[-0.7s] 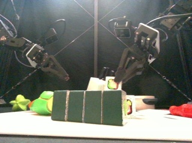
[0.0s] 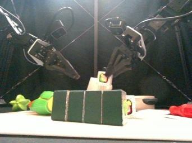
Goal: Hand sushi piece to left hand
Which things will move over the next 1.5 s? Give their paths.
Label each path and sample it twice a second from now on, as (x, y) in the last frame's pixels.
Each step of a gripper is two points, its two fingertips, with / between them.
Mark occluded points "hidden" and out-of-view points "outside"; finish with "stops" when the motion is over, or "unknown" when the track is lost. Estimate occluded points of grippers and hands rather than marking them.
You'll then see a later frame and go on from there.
white toy sushi slice: (105, 78) (100, 74) stops
left gripper: (78, 78)/(79, 77) (92, 78)/(94, 76) (98, 77)/(97, 76) (98, 77)/(98, 76)
right gripper: (107, 76)/(112, 77) (102, 72)/(106, 74) stops

